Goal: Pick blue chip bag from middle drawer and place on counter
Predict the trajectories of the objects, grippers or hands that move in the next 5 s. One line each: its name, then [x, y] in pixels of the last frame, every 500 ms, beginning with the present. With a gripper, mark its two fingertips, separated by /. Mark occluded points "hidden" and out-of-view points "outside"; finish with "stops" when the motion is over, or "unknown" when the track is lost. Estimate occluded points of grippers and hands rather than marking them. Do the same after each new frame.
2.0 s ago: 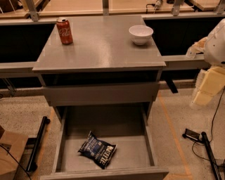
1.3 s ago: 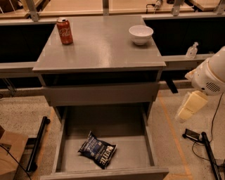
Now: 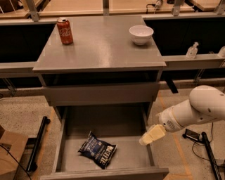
blue chip bag: [97, 150] [97, 150] [97, 150] [97, 150] [97, 150] [97, 150] [97, 149] [95, 152] [91, 159] [87, 163] [87, 163]
robot gripper with yellow fingers: [143, 144]/[140, 141] [138, 144]/[136, 141] [119, 144]/[118, 141] [104, 145]/[103, 142] [102, 148]/[101, 145] [96, 152]/[95, 148] [90, 155]/[90, 150] [89, 154]/[90, 150] [87, 155]/[87, 153] [84, 157]/[84, 155] [85, 156]/[84, 154]

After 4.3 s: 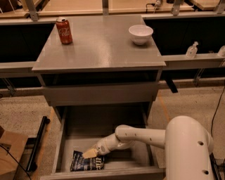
blue chip bag: [88, 162] [87, 163] [87, 163] [98, 150] [110, 137] [121, 125] [130, 116] [134, 112] [149, 96] [158, 67] [156, 38]
robot gripper with yellow fingers: [84, 157]/[84, 155] [85, 157]/[84, 154] [85, 156]/[84, 154] [96, 142]/[96, 140] [108, 130]/[107, 128] [119, 118]/[118, 116] [129, 109]/[128, 106] [133, 105]/[132, 103] [148, 88]/[147, 84] [157, 57]/[156, 52] [157, 26]/[156, 20]

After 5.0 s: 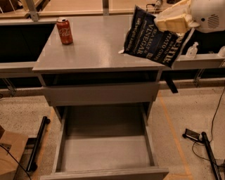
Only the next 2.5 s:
blue chip bag: [156, 38] [147, 40] [134, 32] [122, 37] [109, 42] [101, 46]
robot gripper with yellow fingers: [157, 26]/[156, 20] [147, 28]/[145, 23] [133, 20]/[131, 15] [117, 26]/[118, 19] [101, 31]/[104, 23] [91, 35]/[96, 25]

